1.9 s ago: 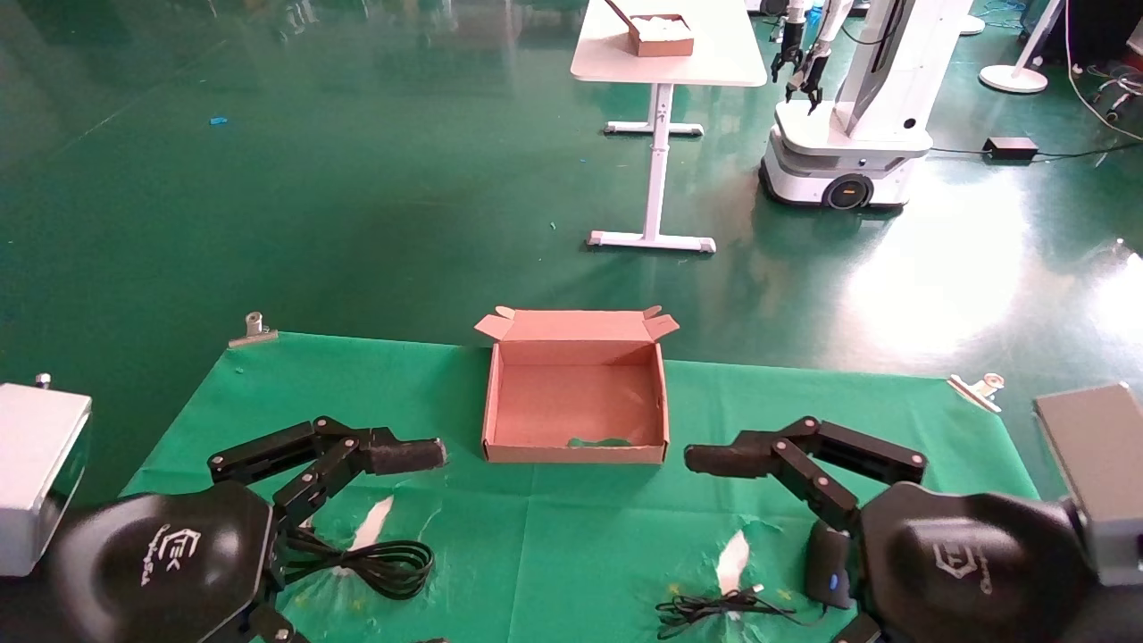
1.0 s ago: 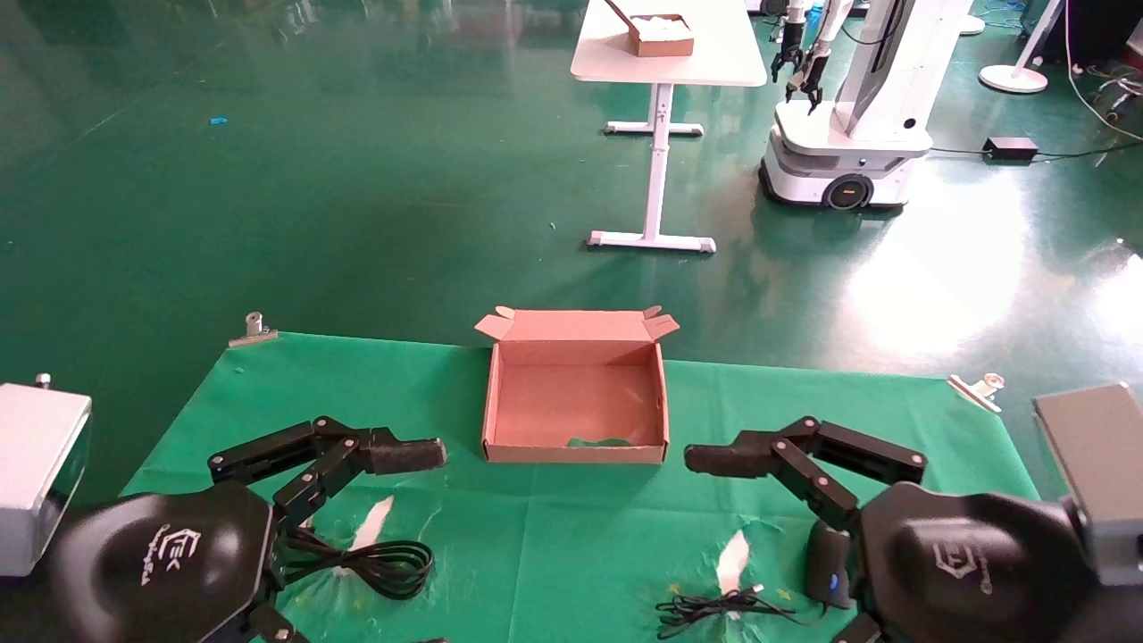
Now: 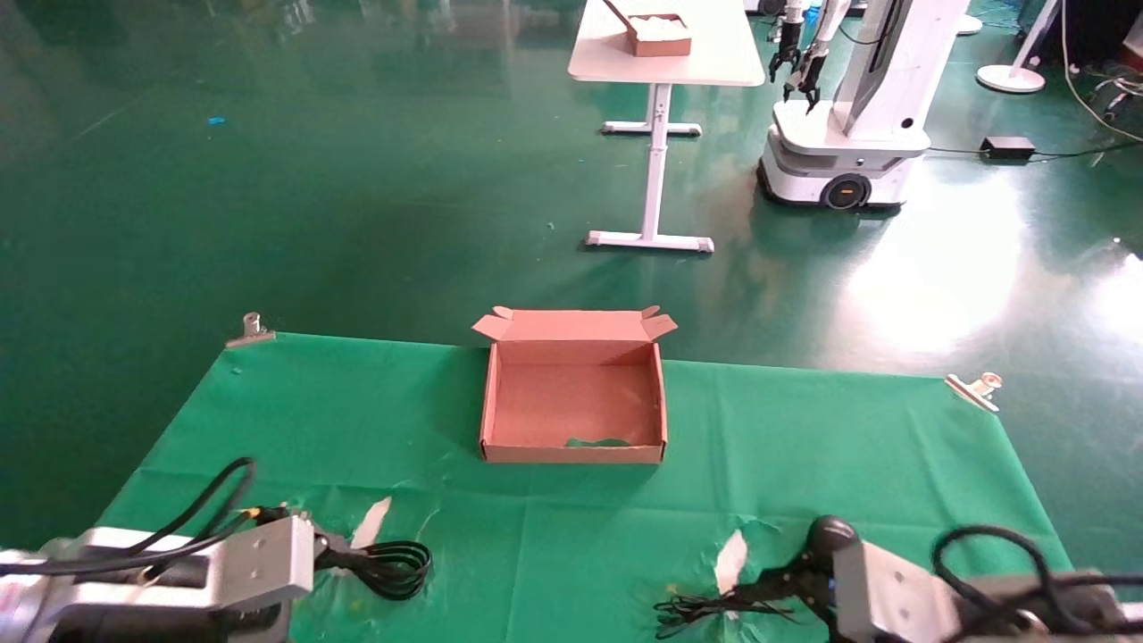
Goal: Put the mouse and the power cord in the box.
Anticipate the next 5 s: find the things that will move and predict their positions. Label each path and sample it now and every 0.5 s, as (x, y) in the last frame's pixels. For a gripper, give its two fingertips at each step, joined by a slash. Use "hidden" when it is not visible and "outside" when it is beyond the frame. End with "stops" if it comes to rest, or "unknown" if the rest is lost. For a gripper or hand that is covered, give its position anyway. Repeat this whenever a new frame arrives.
black coiled power cord: (345, 566) (345, 566) (345, 566) (345, 566) (345, 566) (345, 566) (346, 559) (346, 541) (346, 537) (366, 505) (454, 377)
black wired mouse: (829, 564) (829, 564) (829, 564) (829, 564) (829, 564) (829, 564) (829, 564) (829, 564) (829, 564) (831, 557) (843, 522)
robot's left gripper: outside/(380, 584) (352, 636)/(357, 551) (343, 578)/(347, 506) (344, 566)/(347, 497) (344, 566)/(347, 497) (344, 566)/(347, 497) (346, 560)/(349, 502) (350, 548)/(351, 515) (351, 537)/(352, 525) (360, 507)/(361, 498) (465, 402)/(464, 393)
robot's right gripper: outside/(737, 586) outside/(739, 580) outside/(748, 578) outside/(752, 587) (724, 635)/(718, 554) (715, 605)/(713, 531) (713, 602)/(712, 539) (710, 590)/(709, 555) (708, 577)/(707, 567) (718, 533)/(718, 527) (761, 424)/(762, 419)

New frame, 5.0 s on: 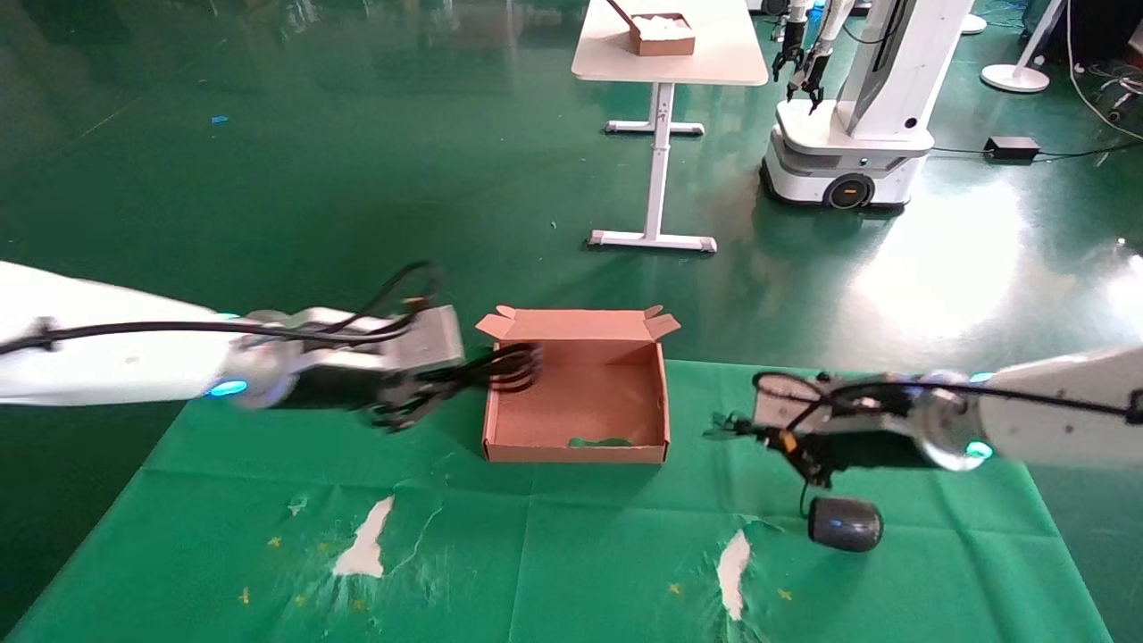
black coiled power cord: (454, 377) (580, 370) (575, 370) (589, 390) (603, 410) stops
black wired mouse: (843, 522) (795, 418) (907, 445) (801, 412) (695, 380) (607, 398) (556, 417) stops
robot's left gripper: (465, 402)/(464, 393) (562, 368)/(561, 359) (571, 371)/(571, 358) (560, 372)/(559, 342) (435, 330)/(424, 279) (409, 324)/(394, 265) stops
robot's right gripper: (761, 424)/(762, 419) (823, 345)/(824, 339) (832, 308)/(833, 302) (775, 300)/(777, 294) (678, 288)/(679, 281) (549, 304)/(548, 298) (558, 347)/(557, 341) (564, 349)/(563, 341) (560, 376)/(559, 350) (551, 450)/(563, 393) (560, 489)/(585, 412)

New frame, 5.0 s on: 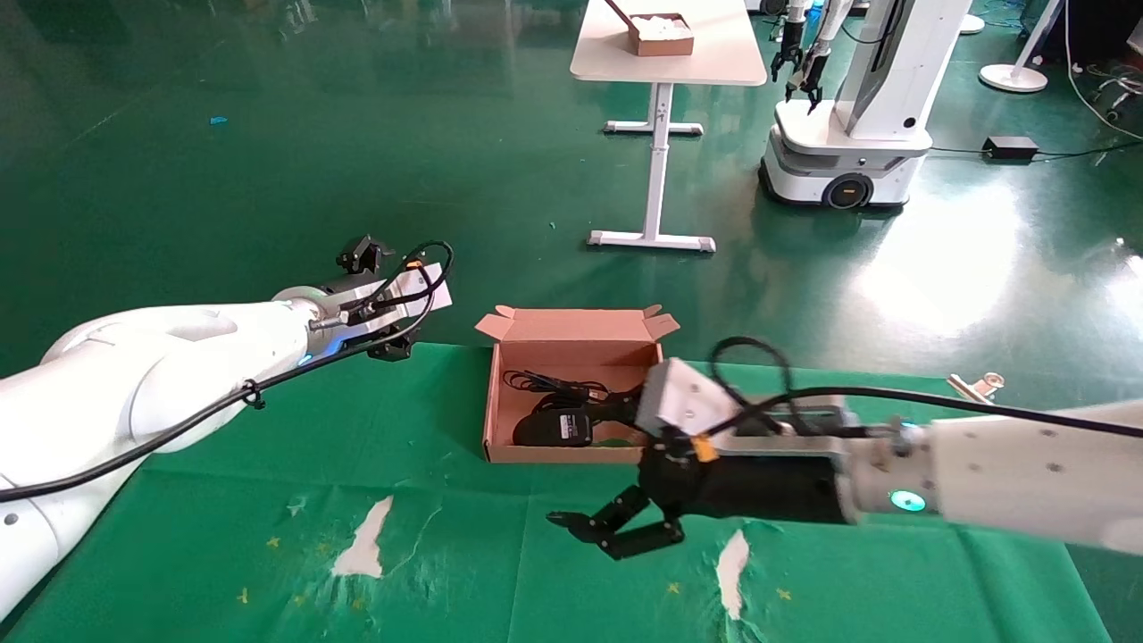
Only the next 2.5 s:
robot's left gripper: (408, 325)/(393, 265) (422, 385)/(400, 329) (468, 469)/(436, 416) (503, 502)/(470, 441) (487, 545)/(465, 446) outside/(418, 493)
robot's right gripper: (560, 489)/(585, 412) (607, 522)/(633, 423) (686, 601)/(698, 455) (697, 615)/(706, 461) stops

